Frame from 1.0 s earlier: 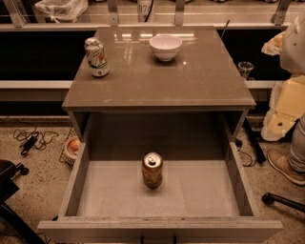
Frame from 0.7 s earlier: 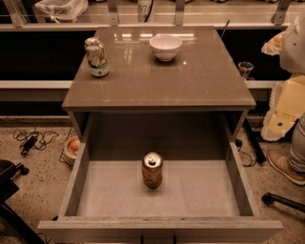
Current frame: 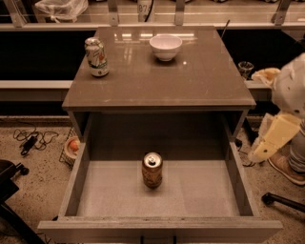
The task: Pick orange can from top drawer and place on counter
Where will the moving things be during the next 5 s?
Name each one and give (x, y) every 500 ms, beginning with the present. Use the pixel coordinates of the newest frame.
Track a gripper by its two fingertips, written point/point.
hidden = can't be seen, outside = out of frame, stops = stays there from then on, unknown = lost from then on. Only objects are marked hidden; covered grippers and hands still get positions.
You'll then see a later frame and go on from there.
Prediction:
orange can: (152, 170) (152, 170) (152, 170) (152, 170) (152, 170) (152, 170) (152, 170) (151, 170) (147, 172) (147, 158) (147, 145)
robot gripper: (252, 159)/(253, 77) (226, 163)/(238, 95) (211, 165)/(226, 103) (206, 170)/(220, 109) (190, 185)/(198, 126) (178, 190)/(184, 132) (165, 190)/(172, 136) (153, 184)/(159, 145) (144, 179)/(148, 152) (142, 166)/(148, 139) (141, 153)/(148, 126)

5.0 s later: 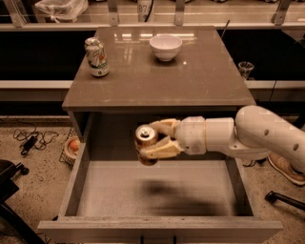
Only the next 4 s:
orange can: (147, 145) (151, 109) (156, 73) (163, 52) (177, 59) (181, 64) (183, 66) (184, 65) (186, 64)
robot gripper: (141, 153)/(148, 126) (144, 113)/(151, 92) (146, 73)/(155, 59) (153, 49)/(163, 38) (168, 57)/(180, 45) (173, 62)/(184, 51) (174, 65)/(186, 53) (174, 66)/(190, 53) (173, 71)/(201, 53)

